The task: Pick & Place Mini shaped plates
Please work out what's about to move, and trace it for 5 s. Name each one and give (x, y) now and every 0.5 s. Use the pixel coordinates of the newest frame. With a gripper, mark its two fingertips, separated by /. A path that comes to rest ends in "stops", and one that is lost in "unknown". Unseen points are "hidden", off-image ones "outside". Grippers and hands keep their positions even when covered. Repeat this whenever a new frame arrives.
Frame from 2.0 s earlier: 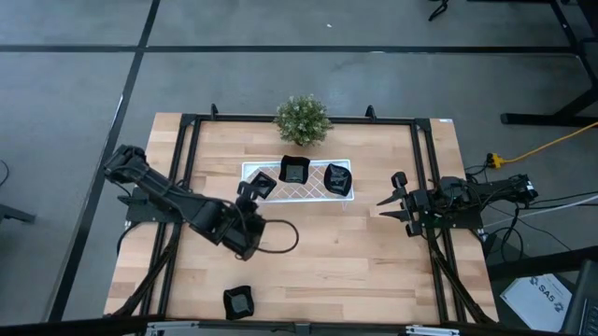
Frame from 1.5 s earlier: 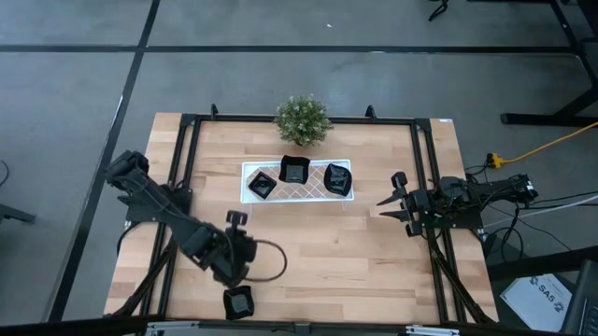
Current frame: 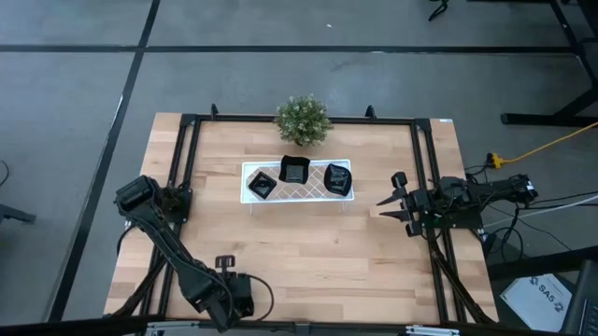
robot's left gripper: (236, 288)/(236, 295) (235, 285)/(235, 296) (236, 287)/(236, 297) (236, 289)/(236, 294) (237, 291)/(237, 291) (238, 289)/(238, 290) (248, 282)/(248, 284) (254, 276)/(254, 281) (250, 279)/(250, 284) stops

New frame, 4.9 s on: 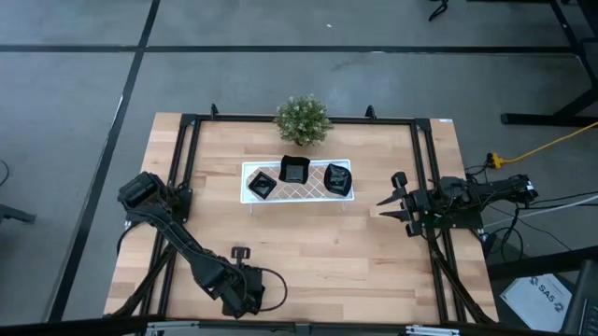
black square mini plate: (249, 300) (249, 299) (255, 297) (268, 285) (290, 257) (311, 226) (328, 196) (333, 178) (335, 176) (337, 178) (339, 180)
robot's left gripper: (251, 280)/(250, 285) (251, 280)/(251, 282) (256, 285)/(256, 285) (263, 273)/(263, 273) (276, 251)/(276, 251) (303, 213)/(303, 214) (321, 182)/(321, 182) (325, 163)/(325, 163) (332, 157)/(332, 157) (333, 163)/(333, 163) (332, 165)/(332, 166)

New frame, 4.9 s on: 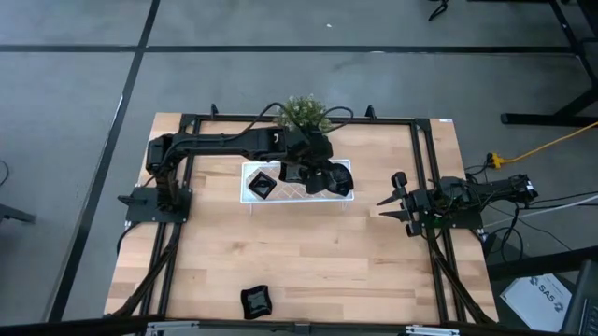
robot's left gripper: (332, 165)/(332, 165) (332, 160)/(333, 165) (331, 177)/(331, 183) (312, 236)/(310, 242) (278, 278)/(276, 285) (262, 302)/(261, 309) (260, 307)/(261, 313) (265, 308)/(265, 315) (262, 313)/(262, 320) (259, 318)/(258, 324) (259, 317)/(258, 323)

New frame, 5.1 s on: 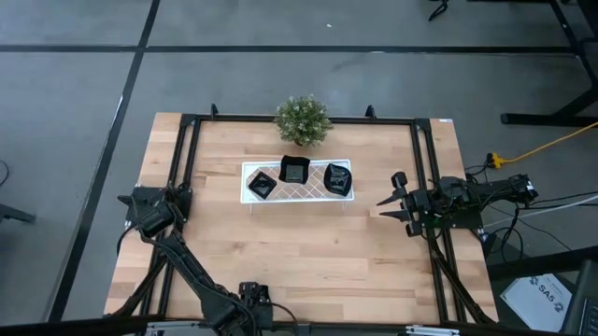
black flared mini plate: (257, 302) (257, 302) (257, 302) (258, 300) (263, 299) (279, 286) (290, 248) (294, 207) (294, 179) (294, 168) (295, 167)
robot's left gripper: (258, 317)/(257, 324) (265, 320)/(264, 331) (261, 311)/(262, 324) (257, 309)/(258, 318) (260, 312)/(260, 313) (276, 301)/(276, 301) (285, 264)/(285, 264) (286, 223)/(286, 223) (289, 179)/(289, 179) (294, 174)/(294, 174) (293, 173)/(294, 176)

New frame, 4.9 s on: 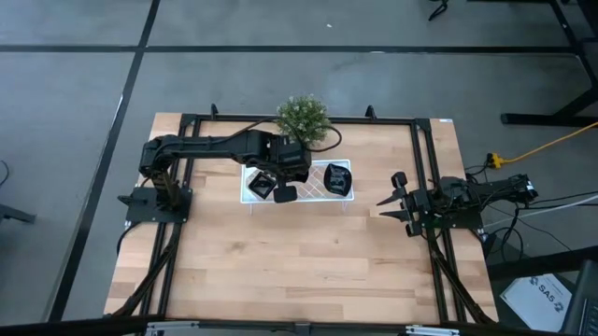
robot's left gripper: (293, 173)/(294, 175) (291, 176)/(291, 183) (281, 174)/(281, 181) (260, 184)/(260, 191) (244, 191)/(244, 197) (240, 196)/(240, 202) (237, 189)/(237, 196) (238, 180)/(238, 186) stops

